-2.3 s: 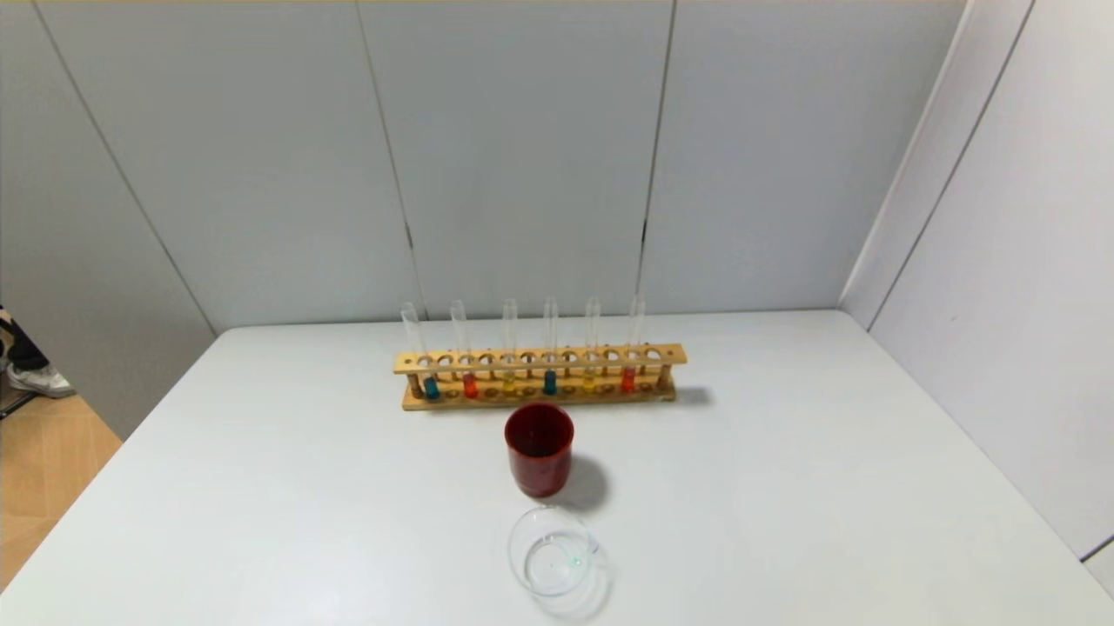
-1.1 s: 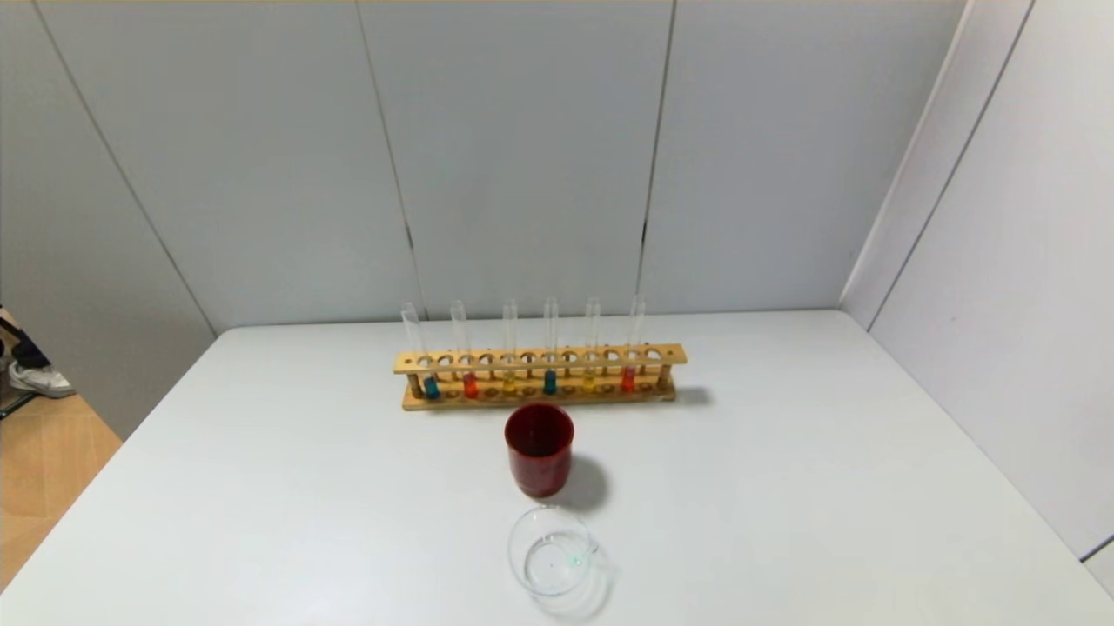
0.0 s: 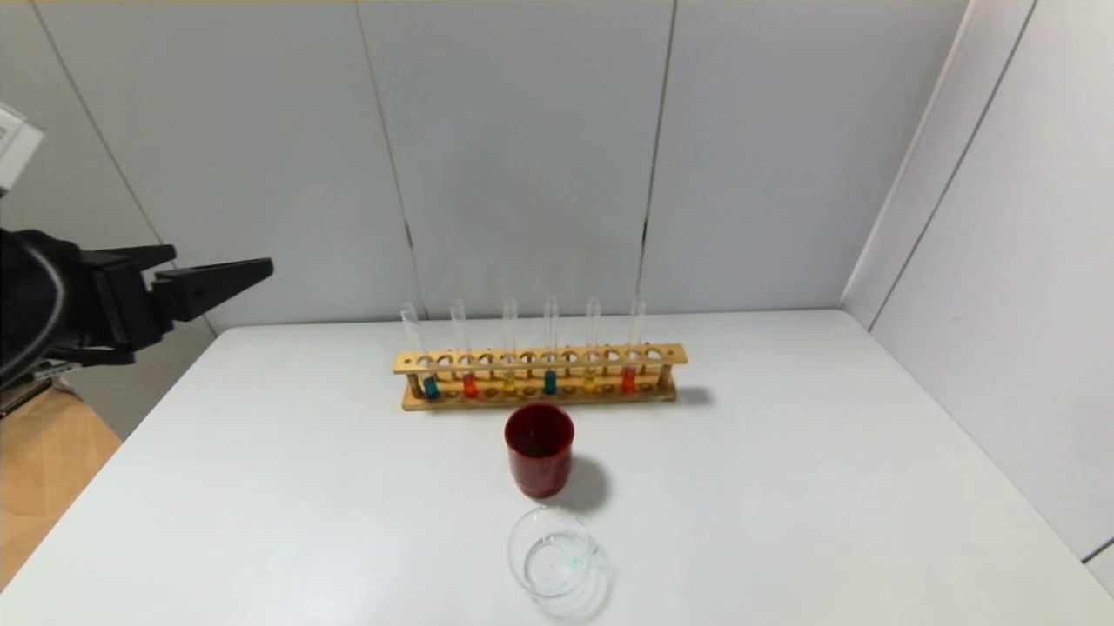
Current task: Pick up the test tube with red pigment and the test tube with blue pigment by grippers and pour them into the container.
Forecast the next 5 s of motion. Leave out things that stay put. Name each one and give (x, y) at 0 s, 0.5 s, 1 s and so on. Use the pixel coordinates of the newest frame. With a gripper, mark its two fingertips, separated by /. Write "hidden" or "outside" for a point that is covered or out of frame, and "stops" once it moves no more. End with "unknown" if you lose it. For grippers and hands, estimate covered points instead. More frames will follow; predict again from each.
test tube with blue pigment: (421, 351) (421, 351) (421, 351) (421, 351) (421, 351) (421, 351) (421, 351) (421, 351) (420, 350) (416, 340) (381, 273)
robot's left gripper: (162, 260)/(249, 270) (283, 293)/(347, 303) (312, 332)/(371, 345) (356, 339)/(411, 355) (376, 339)/(429, 353) (388, 333)/(439, 346) (391, 332)/(442, 343) (406, 335)/(444, 343) (425, 339)/(434, 341) (420, 327)/(429, 329) (386, 261)/(396, 262)

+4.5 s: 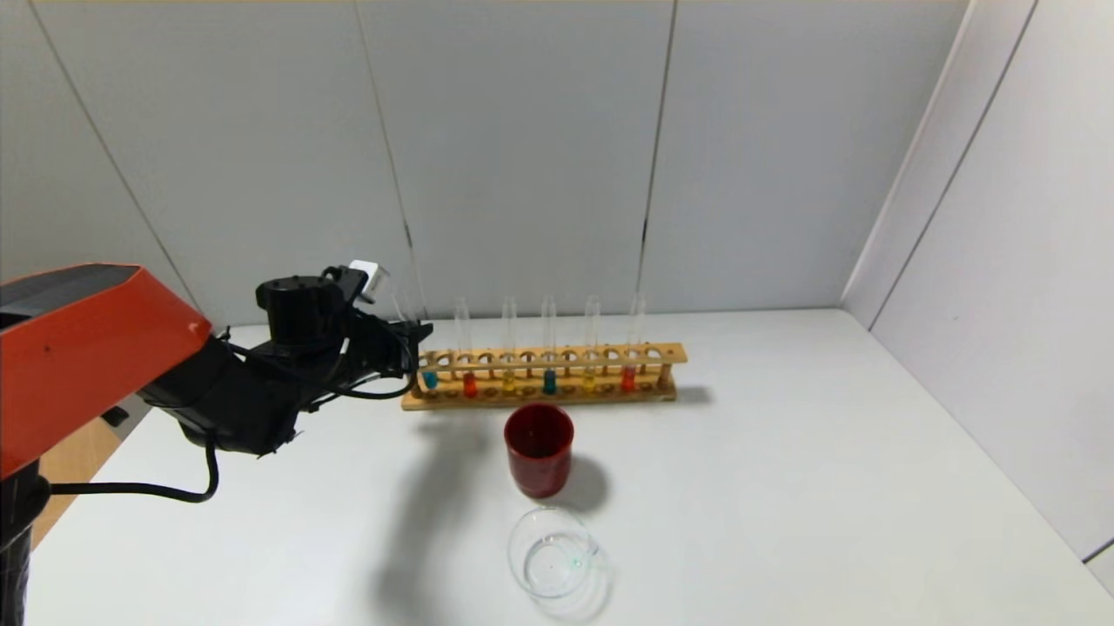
test tube with blue pigment: (416, 339) (377, 272) (317, 264) hidden hidden hidden hidden (424, 482) (431, 486) (437, 489) (443, 494)
robot's left gripper: (419, 324)/(427, 326) (383, 256)/(394, 258) (330, 258)/(342, 261) (293, 367)/(307, 375) (342, 433)/(354, 446) (390, 467)/(399, 482) (427, 459)/(432, 475) (435, 473)/(436, 490) (443, 467)/(443, 483) (454, 486)/(453, 502) (457, 488)/(454, 504)

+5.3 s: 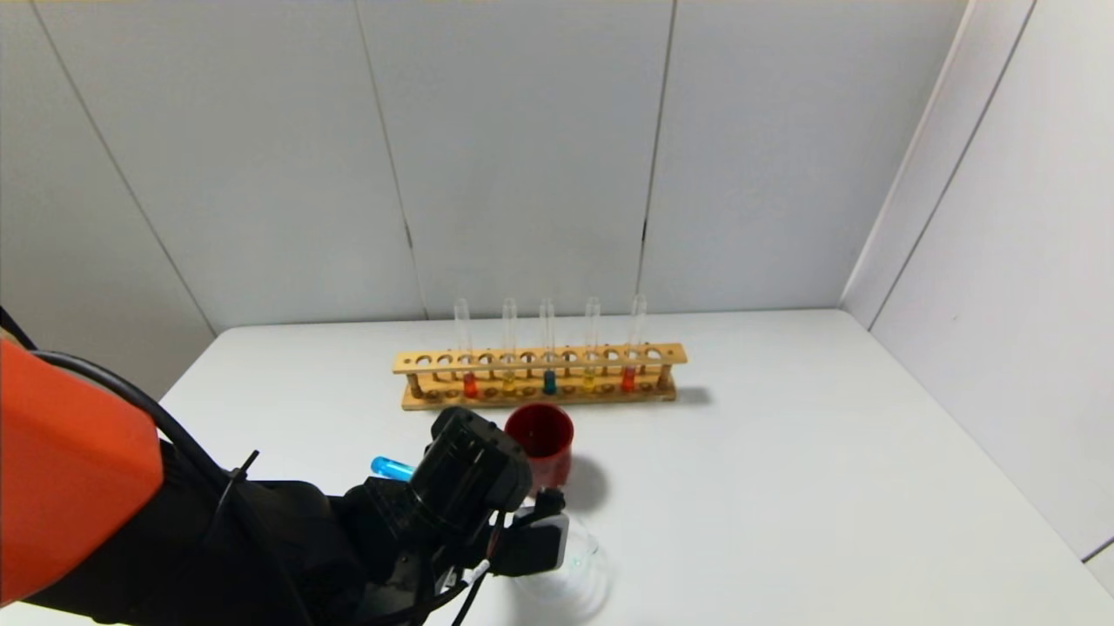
test tube with blue pigment: (453, 487) (457, 485) (464, 481) (470, 476) (469, 474) (467, 472) (468, 470) (472, 467) stops

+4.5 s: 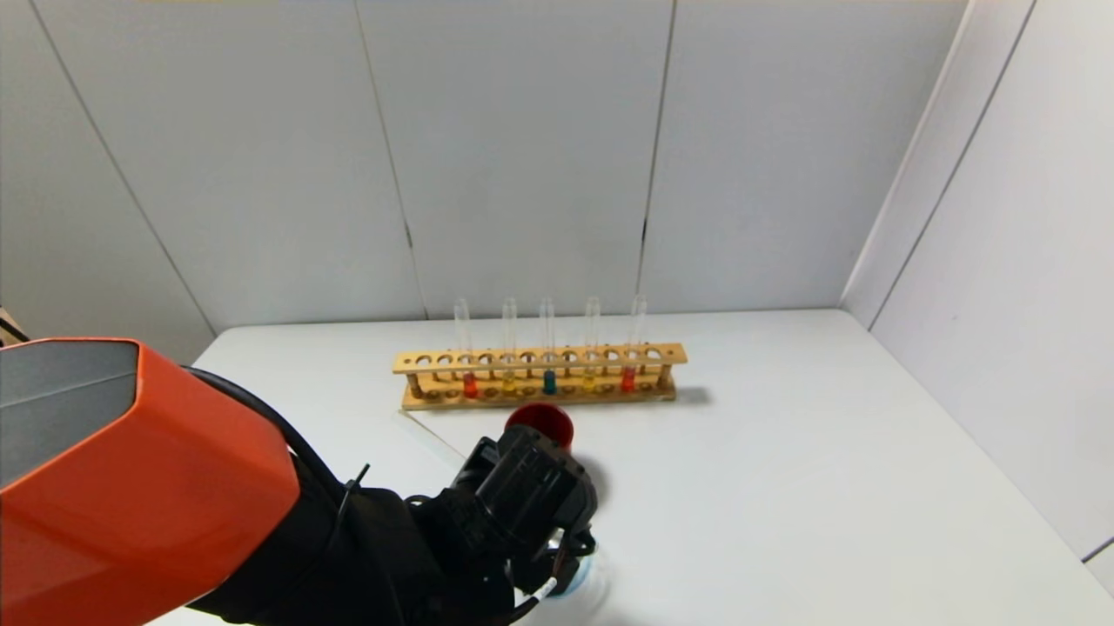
robot's left gripper: (483, 466)/(475, 478) (480, 464)/(471, 476) (485, 462)/(478, 475) (478, 434)/(482, 448) (496, 377)/(510, 384) (524, 361)/(539, 367) (543, 353)/(557, 358) (564, 372)/(577, 376) (565, 386)/(579, 391) (545, 382)/(599, 403) (526, 353)/(608, 383)

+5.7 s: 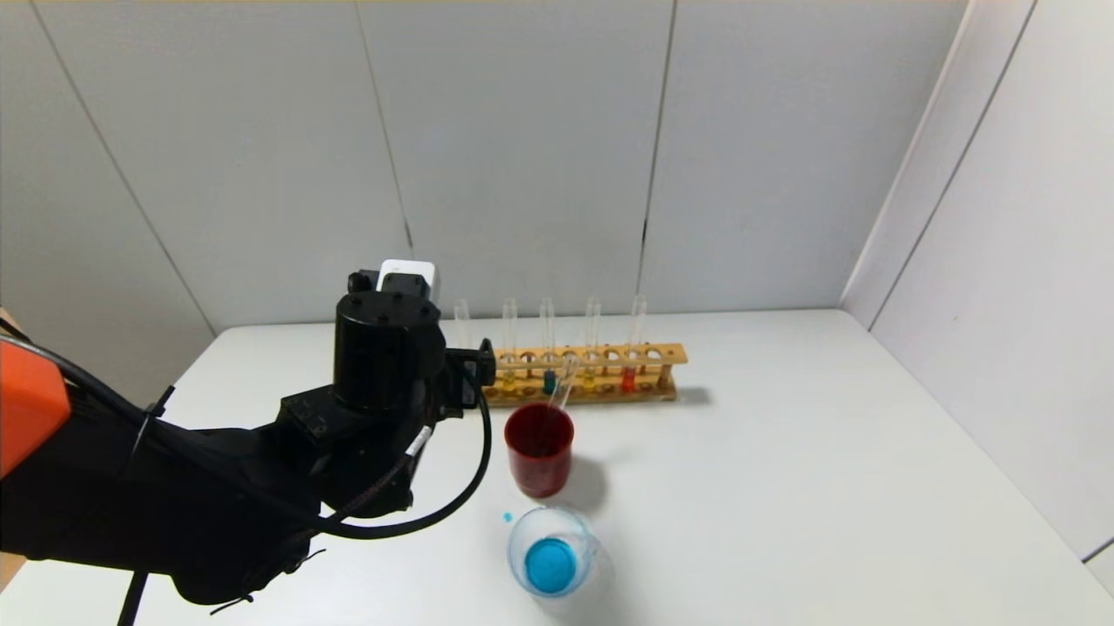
test tube with red pigment: (465, 349) (465, 349) (465, 349) (465, 349) (465, 349) (465, 349) (465, 348) (459, 315) (440, 282) (405, 339) (370, 397)
robot's left gripper: (395, 340)/(485, 346) (395, 346)/(479, 347) (413, 343)/(487, 343) (421, 340)/(490, 341) (430, 341)/(497, 342) (455, 344)/(483, 345) (465, 345)/(474, 346) (461, 319)/(472, 319) (442, 248)/(453, 249) (396, 267)/(410, 270) (394, 390)/(406, 400)

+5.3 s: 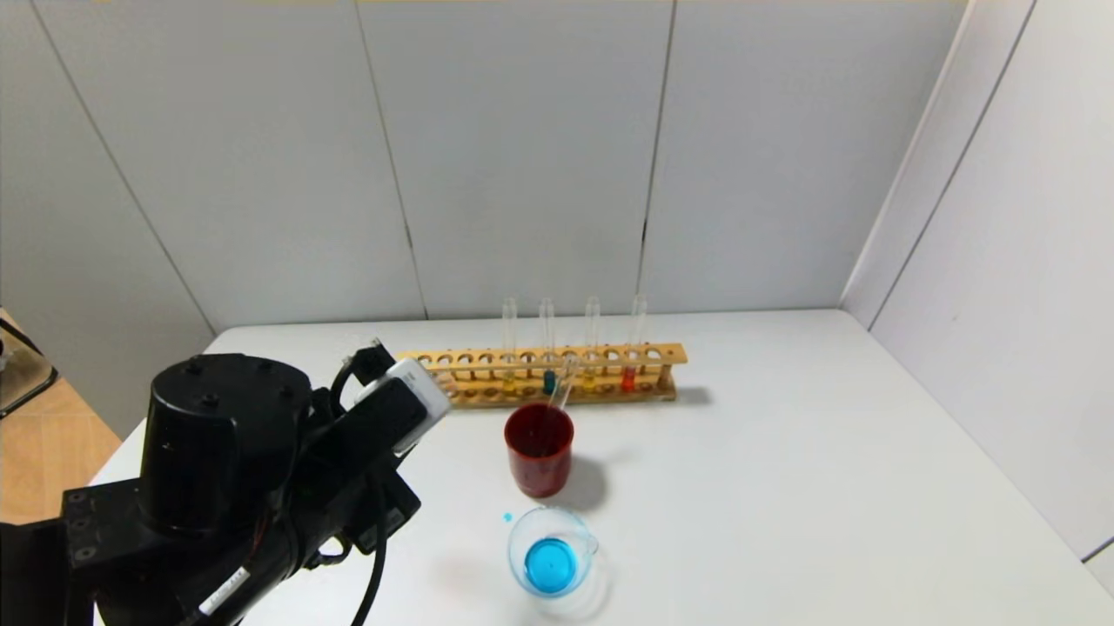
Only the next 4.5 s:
test tube with red pigment: (352, 428) (411, 476) (433, 482) (452, 482) (462, 488) (465, 479) (463, 475) (463, 475) (461, 469) (473, 468)
robot's left gripper: (404, 423)/(415, 435) (442, 475)/(447, 490) (465, 489)/(466, 505) (468, 484)/(466, 498) (468, 487)/(466, 501) (470, 478)/(466, 491) (465, 466)/(460, 479) (468, 470)/(463, 483) (465, 466)/(460, 478) (479, 467)/(473, 479)

